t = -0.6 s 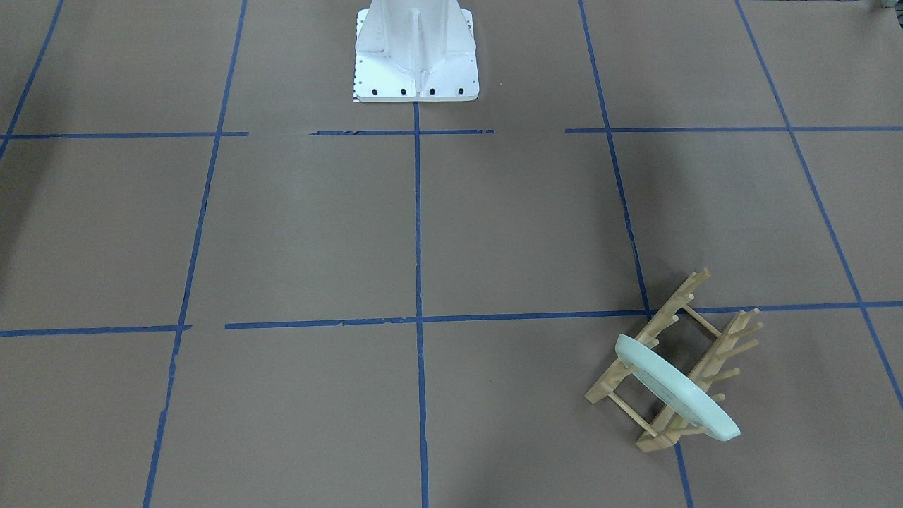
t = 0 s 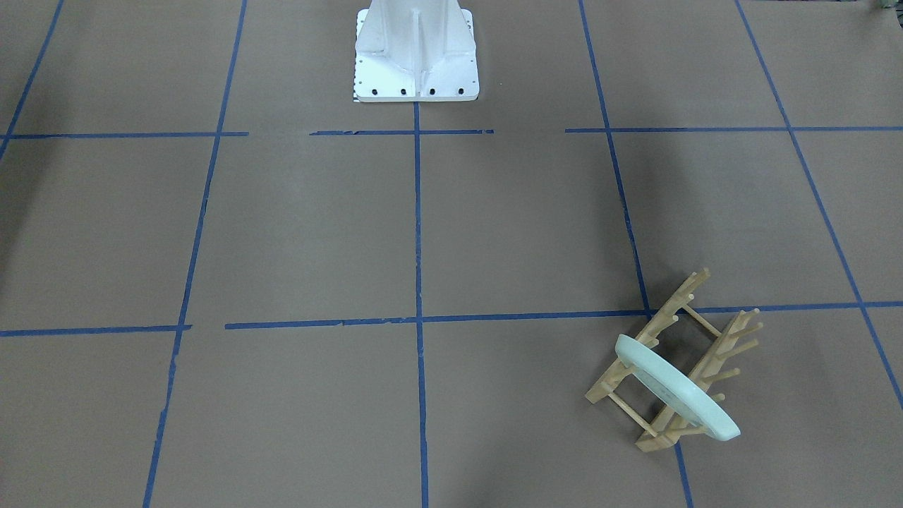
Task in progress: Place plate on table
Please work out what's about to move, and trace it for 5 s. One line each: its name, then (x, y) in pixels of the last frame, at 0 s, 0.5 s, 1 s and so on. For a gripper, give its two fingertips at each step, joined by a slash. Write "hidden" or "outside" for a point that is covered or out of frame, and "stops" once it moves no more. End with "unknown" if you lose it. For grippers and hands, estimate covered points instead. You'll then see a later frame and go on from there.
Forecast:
pale green plate: (677, 388) (677, 388) (677, 388) (677, 388) (677, 388) (677, 388) (677, 388) (680, 381) (688, 364) (695, 347) (668, 313)
robot's left gripper: outside outside outside outside/(882, 251) (811, 321)/(804, 344) (765, 369)/(773, 396) (726, 383)/(731, 412) (702, 387)/(703, 415) (690, 401)/(689, 410) (707, 385)/(707, 385) (677, 308)/(677, 309)

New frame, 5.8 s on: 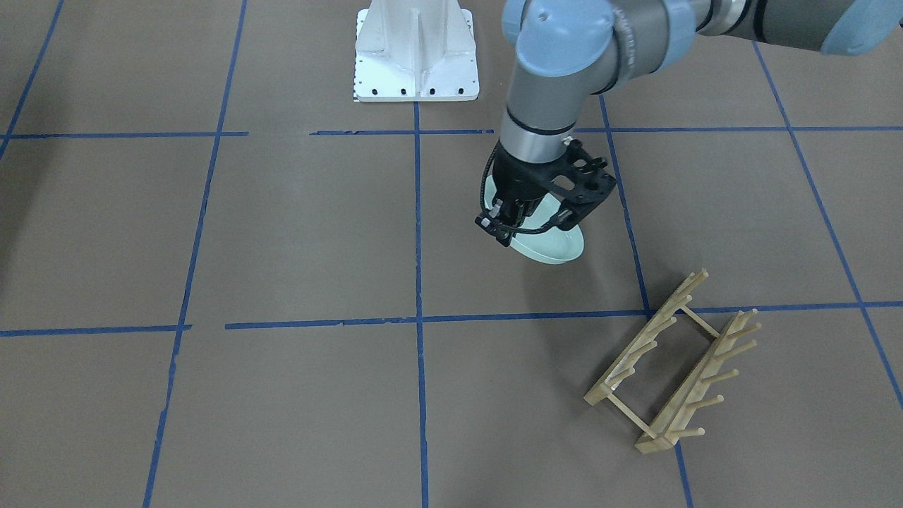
pale green plate: (535, 217) (530, 209) (526, 200) (522, 193) stops
robot's left gripper: (498, 238)/(497, 239) (483, 216)/(482, 217) (486, 215)/(484, 216) (531, 225)/(488, 245) (772, 244)/(702, 256) outside outside outside outside outside outside

